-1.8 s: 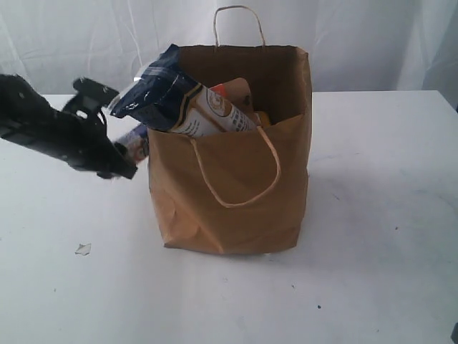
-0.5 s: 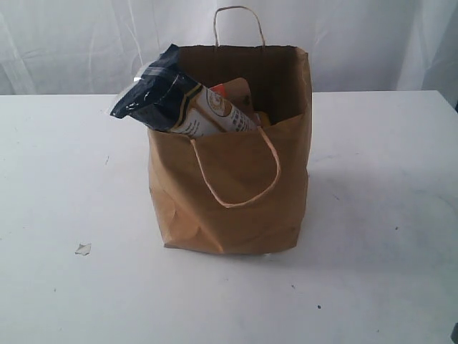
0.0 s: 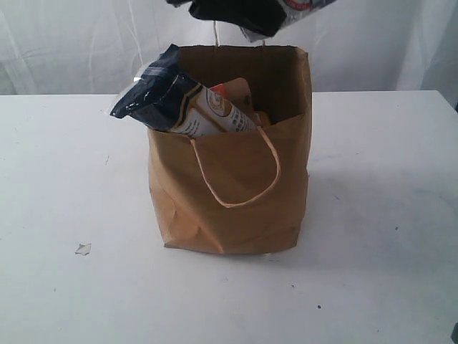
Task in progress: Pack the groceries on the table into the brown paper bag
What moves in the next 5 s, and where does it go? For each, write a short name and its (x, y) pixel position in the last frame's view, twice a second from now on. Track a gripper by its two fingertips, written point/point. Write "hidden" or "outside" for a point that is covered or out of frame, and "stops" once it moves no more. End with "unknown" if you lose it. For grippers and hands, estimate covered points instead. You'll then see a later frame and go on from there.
blue and white carton: (288, 6) (288, 30) (282, 40) (276, 51) (270, 61) (265, 68) (259, 76) (266, 109) (279, 133) stops
robot's left gripper: outside outside/(269, 4) (236, 3)/outside (246, 9)/outside (245, 23)/(287, 12) (261, 33)/(305, 24) (236, 33)/(280, 27) (241, 50)/(294, 43) (241, 49)/(295, 40) outside outside

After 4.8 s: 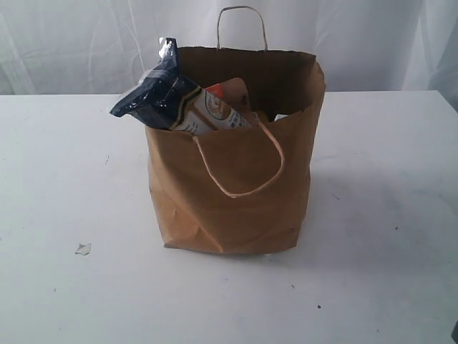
blue and white carton: (279, 133) (279, 133) (279, 133) (279, 133) (279, 133) (279, 133) (279, 133) (276, 127) (270, 120) stops
brown paper bag: (233, 151) (233, 151) (233, 151) (233, 151) (233, 151) (233, 151) (233, 151) (230, 148) (225, 143) stops
robot's left gripper: outside outside outside outside (43, 203)/(47, 204) (52, 205)/(55, 206) (52, 205)/(55, 206) (60, 206)/(63, 207) (62, 206)/(65, 207) (74, 208)/(77, 209) (29, 184)/(32, 185)
robot's right gripper: outside outside outside (444, 146)/(444, 146) (364, 191)/(364, 191) (307, 242)/(307, 242) (291, 232)/(291, 232) (288, 221)/(288, 221) (286, 209)/(286, 209) (277, 243)/(282, 241) (311, 215)/(311, 215)

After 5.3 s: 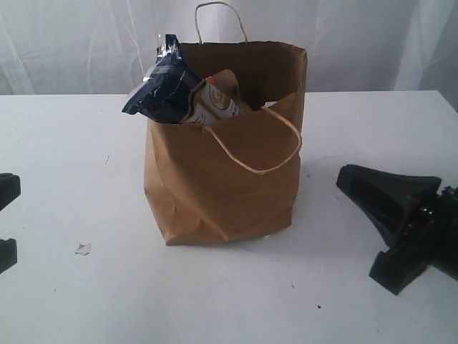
robot's left gripper: (28, 183)/(31, 184) (28, 183)/(31, 184) (28, 183)/(31, 184) (28, 183)/(31, 184) (28, 183)/(31, 184) (28, 183)/(31, 184) outside outside outside outside outside
robot's right gripper: (343, 171)/(343, 171) (364, 160)/(364, 160) outside outside outside stops

